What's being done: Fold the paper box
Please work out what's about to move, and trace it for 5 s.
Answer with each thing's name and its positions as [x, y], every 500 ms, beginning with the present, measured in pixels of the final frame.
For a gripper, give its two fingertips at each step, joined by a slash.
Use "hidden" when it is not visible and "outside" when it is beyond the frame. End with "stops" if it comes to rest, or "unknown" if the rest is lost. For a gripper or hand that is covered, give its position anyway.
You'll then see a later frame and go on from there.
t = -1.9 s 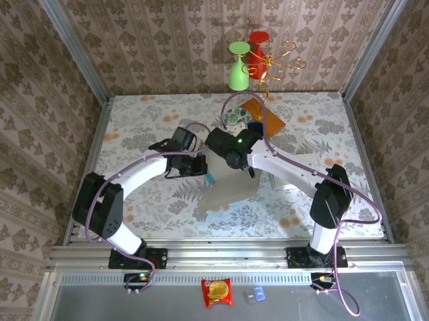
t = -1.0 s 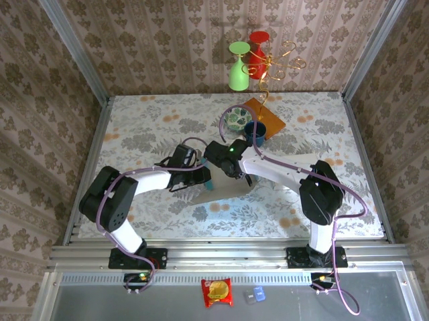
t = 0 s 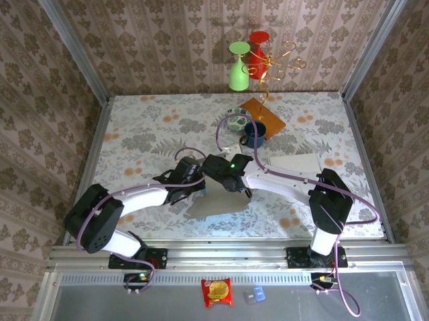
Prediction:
blue and white paper box: [217, 193] [219, 192] [224, 188] [226, 188] [225, 189] [224, 192] [225, 195] [225, 195] [226, 195] [229, 187] [232, 174]
robot's left gripper: [200, 180]/[201, 179] [196, 177]/[203, 175] [199, 182]/[203, 181] [201, 179]/[202, 179] [199, 179]/[200, 179] [194, 186]/[195, 186] [193, 187]/[194, 187] [195, 186]/[195, 186] [191, 183]/[198, 183] [177, 160]/[186, 157] [174, 178]/[180, 175]
robot's right gripper: [247, 167]/[248, 167] [248, 167]/[248, 167] [250, 167]/[251, 167] [253, 168]/[254, 168] [252, 169]/[252, 169] [247, 177]/[248, 177] [245, 182]/[250, 181] [248, 182]/[248, 182] [252, 184]/[252, 184] [259, 189]/[259, 189] [251, 195]/[252, 196]

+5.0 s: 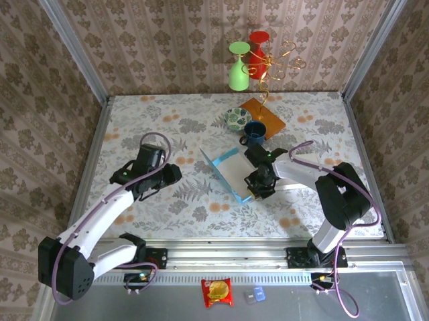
blue and white paper box: [233, 174] [218, 177] [218, 177] [219, 177] [215, 177] [210, 175] [209, 172] [209, 171] stops
robot's left gripper: [172, 177]/[179, 174] [191, 183]/[196, 181] [193, 178]/[198, 176] [193, 178]/[199, 176] [189, 174]/[194, 171] [198, 160]/[202, 157] [209, 149]/[212, 147] [206, 140]/[212, 138] [202, 139]/[207, 138] stops
robot's right gripper: [253, 195]/[253, 195] [234, 194]/[238, 204] [245, 164]/[257, 172] [241, 174]/[252, 177] [232, 187]/[242, 191] [224, 196]/[231, 203] [208, 188]/[215, 200] [227, 172]/[237, 179] [240, 148]/[248, 142] [229, 144]/[235, 136] [225, 142]/[228, 137]

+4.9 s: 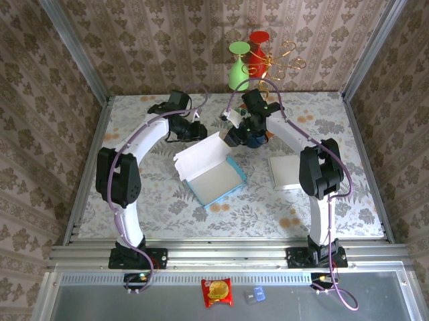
blue and white paper box: [210, 169] [208, 170] [208, 171] [207, 171] [206, 171] [216, 173] [225, 175] [225, 175] [227, 172] [219, 165] [212, 159]
robot's left gripper: [201, 139]/[206, 138] [201, 139]/[206, 138] [202, 139]/[206, 139] [203, 138]/[207, 138] [194, 136]/[201, 136] [179, 145]/[187, 145] [187, 153]/[195, 156] [194, 156]/[197, 157] [196, 155]/[197, 155] [192, 149]/[192, 149] [184, 142]/[185, 142]
robot's right gripper: [225, 142]/[228, 137] [225, 142]/[227, 139] [223, 144]/[227, 140] [223, 143]/[224, 142] [228, 149]/[228, 149] [248, 156]/[248, 156] [252, 156]/[252, 156] [252, 156]/[252, 156] [251, 153]/[251, 153] [244, 145]/[244, 145] [233, 141]/[233, 141]

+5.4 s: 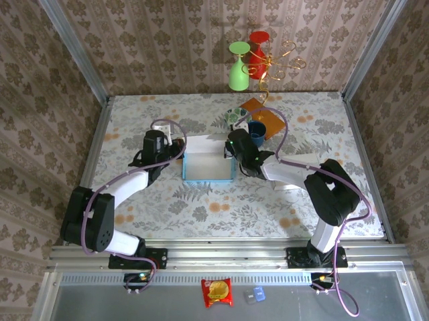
blue and white paper box: [208, 159] [206, 163] [206, 169] [207, 174] [207, 179] [210, 178] [214, 179] [216, 179] [216, 179] [216, 180] [215, 183]
robot's left gripper: [183, 142]/[184, 142] [182, 148]/[182, 148] [181, 154]/[181, 154] [181, 158]/[182, 158] [184, 158]/[185, 159] [186, 159]/[187, 159] [188, 159]/[189, 159] [190, 160]/[190, 160] [190, 159]/[191, 159] [193, 160]/[194, 160] [191, 167]/[195, 167]
robot's right gripper: [230, 141]/[231, 141] [228, 146]/[229, 146] [227, 154]/[229, 153] [217, 165]/[230, 164] [211, 174]/[232, 173] [212, 180]/[233, 181] [216, 170]/[235, 176] [242, 150]/[252, 162] [238, 161]/[245, 171] [237, 167]/[242, 173] [239, 175]/[243, 179]

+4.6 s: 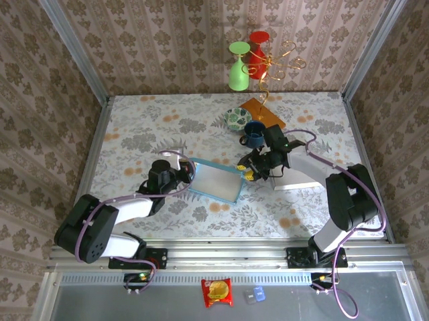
robot's left gripper: [194, 161]/[194, 161] [191, 169]/[195, 168] [182, 182]/[187, 180] [170, 174]/[178, 169] [181, 174]/[190, 170] [183, 182]/[191, 179] [186, 184]/[193, 182] [188, 186]/[193, 184] [191, 185]/[194, 184] stops
robot's right gripper: [238, 169]/[243, 175] [239, 175]/[243, 179] [237, 178]/[241, 182] [237, 178]/[241, 181] [237, 180]/[242, 183] [239, 182]/[247, 187] [239, 187]/[246, 191] [239, 188]/[244, 190] [238, 188]/[245, 191] [236, 186]/[248, 193] [230, 180]/[241, 186]

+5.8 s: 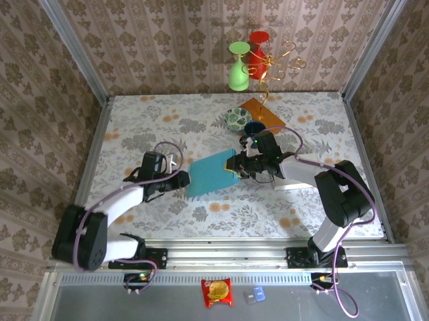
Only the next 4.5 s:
blue and white paper box: [213, 173] [217, 179] [223, 183] [228, 185] [229, 186] [228, 184] stops
robot's left gripper: [184, 180]/[190, 179] [189, 166]/[199, 180] [202, 182]/[206, 201] [206, 182]/[208, 199] [211, 184]/[212, 195] [213, 186]/[213, 197] [213, 182]/[214, 198] [216, 177]/[217, 186] [216, 176]/[217, 183] [214, 180]/[215, 187]
robot's right gripper: [224, 168]/[228, 171] [228, 166]/[232, 171] [235, 177]/[237, 184] [237, 181]/[239, 188] [238, 180]/[240, 189] [242, 179]/[243, 187] [242, 179]/[243, 186] [245, 169]/[245, 180] [263, 150]/[264, 165] [253, 175]/[257, 186]

